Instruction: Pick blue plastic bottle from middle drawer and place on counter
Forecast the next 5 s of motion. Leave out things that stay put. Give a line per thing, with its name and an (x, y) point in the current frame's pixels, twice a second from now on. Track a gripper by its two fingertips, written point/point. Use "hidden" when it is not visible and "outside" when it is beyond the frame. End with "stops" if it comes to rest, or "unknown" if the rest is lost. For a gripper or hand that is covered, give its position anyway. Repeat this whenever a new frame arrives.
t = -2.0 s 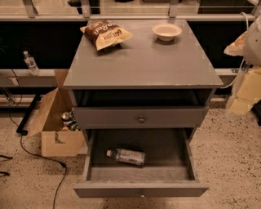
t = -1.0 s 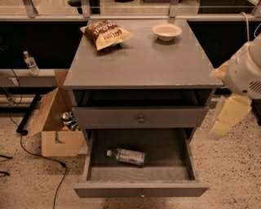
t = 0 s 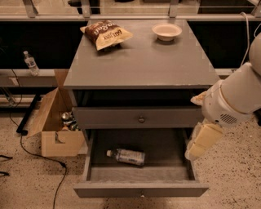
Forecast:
robot gripper with yellow fingers: (188, 158)/(191, 100) (176, 162)/(181, 108) (164, 167)/(171, 116) (156, 171)/(164, 124) (154, 176)/(161, 133) (149, 176)/(157, 137) (143, 172)/(152, 138) (139, 170)/(148, 138) (136, 169)/(144, 137) (133, 168)/(140, 137) (131, 169)/(137, 138)

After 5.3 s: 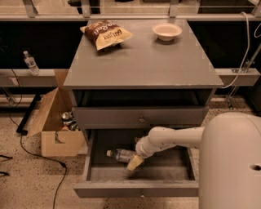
blue-label plastic bottle: (127, 156) (127, 157) (128, 156) (130, 154) (138, 154) (145, 155) (151, 147) (161, 134) (164, 129) (176, 108) (186, 88)
robot gripper with yellow fingers: (129, 169)/(135, 139) (127, 165)/(131, 147) (127, 163)/(131, 149) (130, 162)/(133, 147) (139, 163)/(140, 146) (146, 165)/(147, 146) (154, 157)/(153, 137) (165, 143)/(161, 123) (168, 138)/(164, 118) (181, 119)/(176, 97) (189, 99)/(186, 76)

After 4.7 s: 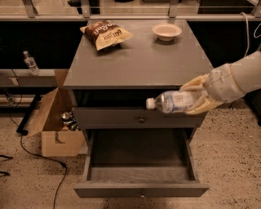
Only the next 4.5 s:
blue-label plastic bottle: (181, 102) (189, 81) (189, 60) (185, 58) (173, 53) (164, 52) (157, 51) (156, 51) (156, 53) (155, 54)
robot gripper with yellow fingers: (186, 113)/(180, 89) (191, 92)/(189, 69) (190, 71)/(190, 49) (186, 68)/(186, 48) (173, 62)/(175, 44) (165, 60)/(167, 43) (156, 58)/(159, 43) (156, 57)/(160, 39) (160, 57)/(164, 28) (163, 57)/(168, 21)

